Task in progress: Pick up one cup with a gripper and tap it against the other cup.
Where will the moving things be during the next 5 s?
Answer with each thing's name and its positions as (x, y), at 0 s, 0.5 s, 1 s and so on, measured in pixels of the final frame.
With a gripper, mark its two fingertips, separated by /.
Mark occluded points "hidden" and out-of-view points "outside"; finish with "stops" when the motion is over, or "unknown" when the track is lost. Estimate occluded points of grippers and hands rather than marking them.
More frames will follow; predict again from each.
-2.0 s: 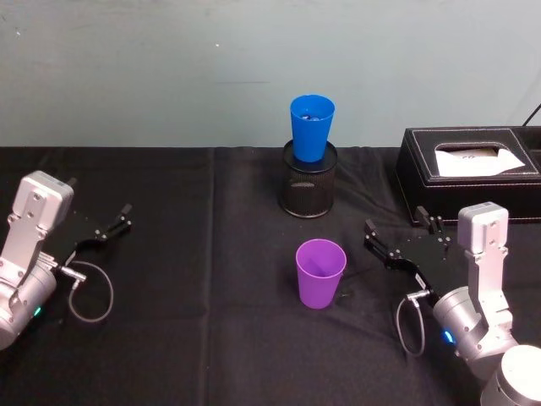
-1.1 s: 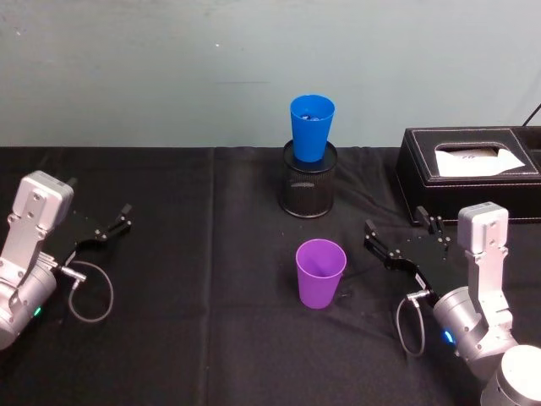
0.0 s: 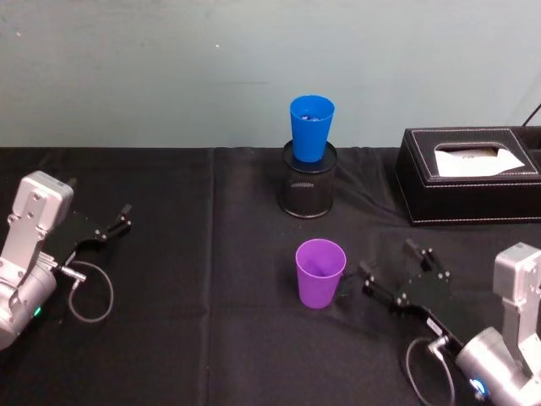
purple plastic cup: (320, 273) (320, 273) (320, 273) (319, 273) (318, 271) (318, 263) (318, 253) (317, 235) (315, 209) stops
robot's right gripper: (362, 264)/(406, 243) (333, 314)/(372, 280) (310, 292)/(350, 259) (295, 276)/(335, 244) (288, 268)/(329, 239) (293, 265)/(324, 241) (295, 257)/(326, 234) (289, 225)/(321, 202) (285, 198)/(319, 175) stops

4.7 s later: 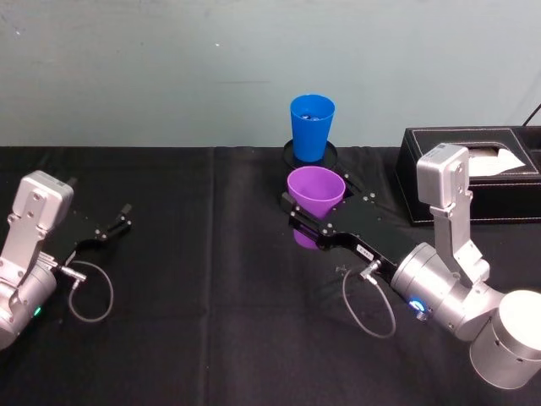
purple plastic cup: (315, 206) (315, 206) (315, 206) (315, 206) (315, 206) (315, 206) (315, 206) (315, 206) (319, 200) (315, 180) (314, 164)
robot's right gripper: (285, 198)/(319, 175) (285, 198)/(319, 175) (285, 198)/(319, 175) (285, 198)/(319, 175) (285, 198)/(319, 175) (285, 198)/(319, 175) (285, 198)/(319, 175) (285, 198)/(319, 175) (289, 196)/(322, 174) (289, 172)/(322, 155) (288, 150)/(321, 135)

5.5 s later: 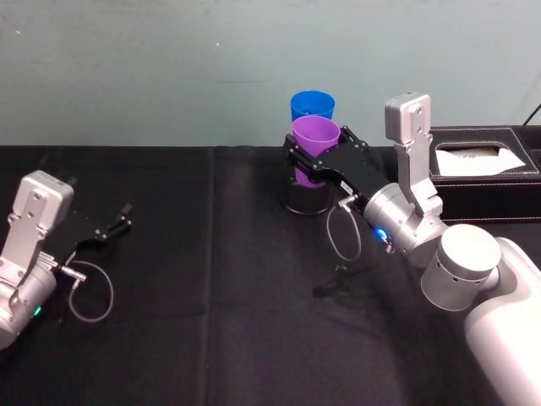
purple plastic cup: (314, 150) (314, 143) (315, 135) stops
robot's right gripper: (289, 139)/(322, 125) (289, 131)/(323, 118) (291, 123)/(324, 110) stops

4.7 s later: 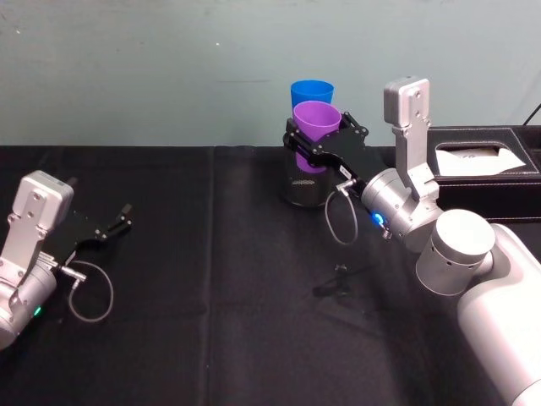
purple plastic cup: (315, 135) (315, 135) (316, 135) (318, 141) (318, 169) (319, 198) (319, 225) (320, 246) (319, 256) (318, 259) (316, 262)
blue plastic cup: (311, 114) (311, 114) (311, 114) (311, 116) (311, 120) (312, 124) stops
robot's right gripper: (291, 124)/(324, 111) (291, 124)/(324, 111) (291, 124)/(324, 111) (293, 126)/(326, 112) (289, 158)/(322, 140) (291, 192)/(324, 171) (292, 217)/(324, 195) (293, 240)/(325, 219) (293, 251)/(324, 231) stops

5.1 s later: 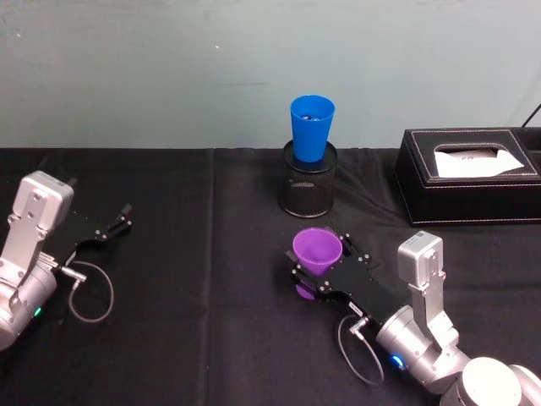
robot's right gripper: (289, 255)/(323, 233) (286, 258)/(327, 231) (282, 252)/(325, 222) (283, 235)/(328, 205) (301, 210)/(348, 182) (331, 203)/(378, 180) (344, 208)/(391, 187) stops

